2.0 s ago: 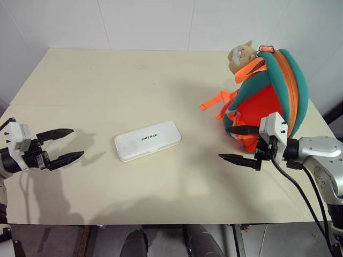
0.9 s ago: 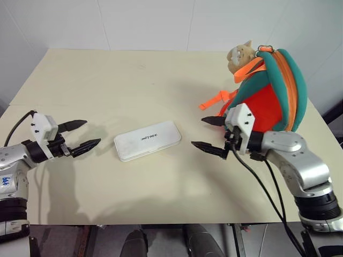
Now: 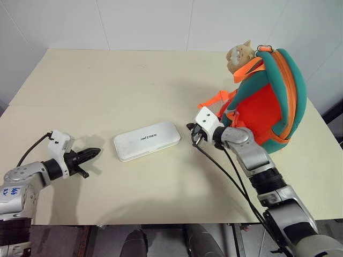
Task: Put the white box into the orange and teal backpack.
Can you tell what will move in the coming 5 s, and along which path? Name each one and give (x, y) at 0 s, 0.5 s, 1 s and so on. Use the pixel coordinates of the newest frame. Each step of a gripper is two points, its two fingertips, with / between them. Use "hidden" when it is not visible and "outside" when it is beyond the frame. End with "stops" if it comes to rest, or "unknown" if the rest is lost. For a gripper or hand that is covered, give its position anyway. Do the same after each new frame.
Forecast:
white box: (148, 141) (148, 141) (147, 141) (150, 147) (152, 153) (154, 156) (155, 157) (155, 157) (156, 158) (160, 161) (164, 163)
left gripper: (99, 149)/(101, 150) (114, 149)/(116, 150) (115, 149)/(117, 150) (115, 154)/(118, 156) (116, 160)/(118, 162) (129, 171)/(131, 172) (124, 167)/(126, 168) (112, 146)/(114, 147) (122, 151)/(124, 152) (124, 159)/(126, 160) (126, 163)/(128, 165)
right gripper: (188, 125)/(186, 126) (183, 126)/(181, 128) (180, 130)/(178, 131) (183, 141)/(182, 142) (187, 152)/(185, 154) (192, 159)/(190, 160) (194, 160)/(192, 161) (193, 158)/(191, 160) (192, 158)/(190, 160) (195, 158)/(194, 160) (200, 159)/(199, 161)

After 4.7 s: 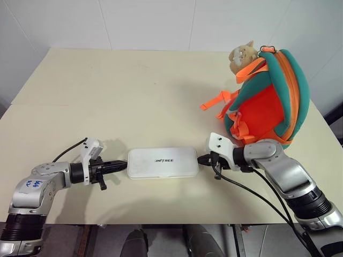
left gripper: (126, 163)/(129, 164) (126, 164)/(128, 165) (122, 162)/(125, 163) (109, 146)/(117, 150) (103, 135)/(115, 139) (110, 149)/(118, 148) (113, 160)/(119, 154) (116, 169)/(119, 159) (124, 167)/(126, 158) (131, 166)/(133, 158) (132, 171)/(134, 163)
right gripper: (198, 158)/(197, 160) (202, 159)/(200, 161) (206, 157)/(204, 162) (215, 142)/(210, 164) (215, 135)/(208, 157) (208, 135)/(202, 158) (204, 137)/(198, 159) (202, 138)/(196, 160) stops

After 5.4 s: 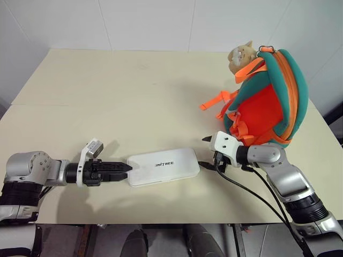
white box: (163, 167) (160, 165) (159, 162) (158, 158) (152, 130) (155, 113) (156, 108) (155, 108) (154, 110) (152, 110) (143, 104)
orange and teal backpack: (267, 102) (267, 102) (267, 102) (267, 102) (267, 102) (269, 102) (271, 101) (268, 99) (265, 97) (263, 96) (262, 94)
tan plush zipper charm: (242, 58) (242, 58) (242, 58) (242, 58) (242, 58) (244, 59) (246, 57) (246, 54) (245, 52) (244, 50) (238, 50)
left gripper: (131, 175)/(133, 168) (136, 172)/(139, 163) (139, 167)/(141, 160) (137, 163)/(139, 157) (130, 138)/(132, 131) (130, 122)/(132, 116) (131, 115)/(133, 109) (130, 116)/(133, 110) (130, 118)/(132, 112) (129, 117)/(131, 112) (121, 112)/(123, 106)
right gripper: (202, 140)/(197, 162) (199, 138)/(194, 161) (199, 138)/(193, 161) (199, 138)/(193, 161) (207, 122)/(195, 142) (230, 101)/(213, 114) (252, 91)/(238, 96) (255, 80)/(240, 86) (251, 73)/(238, 78) (242, 70)/(234, 75) (231, 75)/(226, 78)

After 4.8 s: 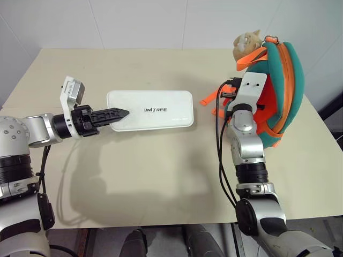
white box: (151, 110) (132, 94) (123, 87) (120, 84) (113, 78) (100, 63) (108, 100) (120, 95) (136, 95) (167, 99) (196, 107)
orange and teal backpack: (266, 95) (256, 93) (240, 96) (225, 108) (219, 123) (220, 119) (220, 118) (219, 119) (221, 119) (220, 117) (219, 116)
tan plush zipper charm: (247, 47) (225, 54) (195, 72) (179, 93) (184, 124) (190, 123) (188, 122) (187, 122) (190, 123) (188, 120) (186, 119)
left gripper: (128, 118)/(130, 112) (112, 102)/(114, 97) (104, 96)/(106, 90) (101, 93)/(103, 87) (93, 89)/(95, 84) (75, 79)/(78, 77) (78, 99)/(83, 110) (89, 89)/(94, 104) (106, 86)/(110, 103) (138, 88)/(140, 104) (168, 97)/(169, 112)
right gripper: (241, 71)/(236, 74) (215, 81)/(211, 83) (193, 98)/(189, 100) (194, 119)/(191, 122) (217, 154)/(214, 158) (220, 147)/(218, 150) (216, 144)/(214, 148) (214, 144)/(212, 148) (213, 144)/(210, 147) (209, 142)/(207, 146) (207, 141)/(205, 145)

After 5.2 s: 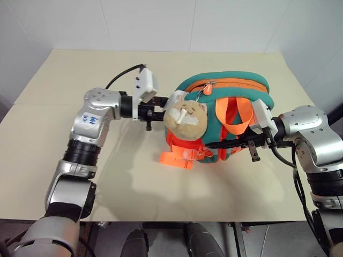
orange and teal backpack: (219, 116) (218, 116) (217, 117) (216, 117) (215, 117) (215, 116) (215, 114) (213, 114) (211, 114) (206, 114) (204, 114)
tan plush zipper charm: (185, 119) (184, 119) (182, 119) (179, 120) (178, 120) (176, 115) (176, 111) (159, 100) (143, 88) (136, 112) (136, 128)
left gripper: (179, 103)/(179, 117) (177, 89)/(180, 108) (167, 73)/(173, 99) (153, 67)/(163, 98) (162, 92)/(174, 121) (168, 101)/(183, 124) (169, 103)/(177, 115) (152, 90)/(158, 102) (135, 78)/(139, 89) (131, 102)/(133, 112) (133, 118)/(134, 128)
right gripper: (207, 141)/(205, 145) (206, 141)/(204, 145) (206, 141)/(203, 145) (205, 142)/(203, 145) (202, 142)/(200, 145) (199, 138)/(197, 141) (199, 136)/(196, 139) (200, 135)/(198, 138) (202, 134)/(199, 138) (204, 136)/(201, 139) (205, 136)/(202, 139)

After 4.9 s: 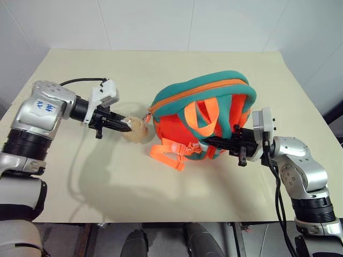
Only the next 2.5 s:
orange and teal backpack: (203, 114) (207, 114) (208, 112) (206, 112) (206, 113) (210, 113)
tan plush zipper charm: (134, 130) (142, 120) (132, 109) (136, 122) (140, 131) (146, 132)
left gripper: (132, 120)/(132, 130) (139, 110)/(141, 119) (130, 100)/(131, 110) (134, 113)/(134, 122) (136, 118)/(138, 129) (133, 104)/(139, 124)
right gripper: (205, 137)/(203, 140) (203, 135)/(200, 138) (202, 134)/(199, 138) (202, 134)/(199, 138) (204, 134)/(201, 141) (219, 131)/(213, 158)

